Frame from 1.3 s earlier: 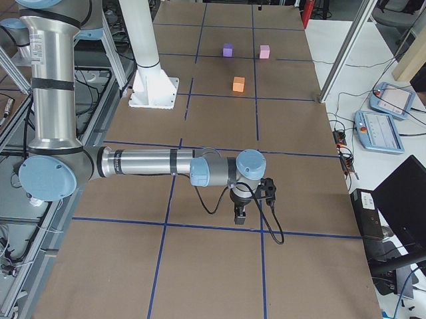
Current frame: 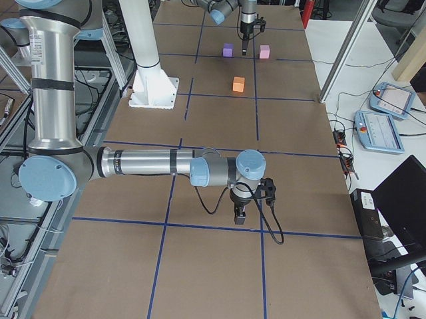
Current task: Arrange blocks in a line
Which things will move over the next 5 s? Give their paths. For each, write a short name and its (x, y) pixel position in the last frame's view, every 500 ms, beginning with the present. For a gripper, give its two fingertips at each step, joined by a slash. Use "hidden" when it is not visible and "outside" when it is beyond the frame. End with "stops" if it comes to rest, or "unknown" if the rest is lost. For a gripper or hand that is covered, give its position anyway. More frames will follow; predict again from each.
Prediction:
orange block: (238, 84) (238, 84) (238, 84) (238, 84) (238, 84) (239, 83) (242, 74) (244, 65) (246, 57) (246, 53) (246, 48)
right gripper: (244, 55)/(244, 50) (241, 65)/(241, 60) (238, 76)/(238, 70) (236, 83)/(236, 78) (237, 85)/(237, 80) (238, 85)/(238, 80) (241, 76)/(241, 71) (244, 67)/(244, 62) (246, 59)/(246, 55) (245, 54)/(246, 50) (245, 50)/(246, 46)

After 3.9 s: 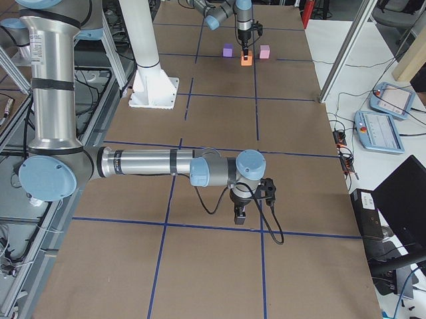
orange block: (246, 58) (246, 54) (246, 50) (246, 47) (245, 49) stops
right gripper: (246, 60)/(246, 56) (245, 55)/(246, 51) (245, 51)/(246, 47) (245, 48)/(246, 44) (245, 49)/(246, 45) (246, 50)/(246, 46) (249, 45)/(249, 40) (254, 36)/(254, 32) (257, 19)/(257, 15) outside outside

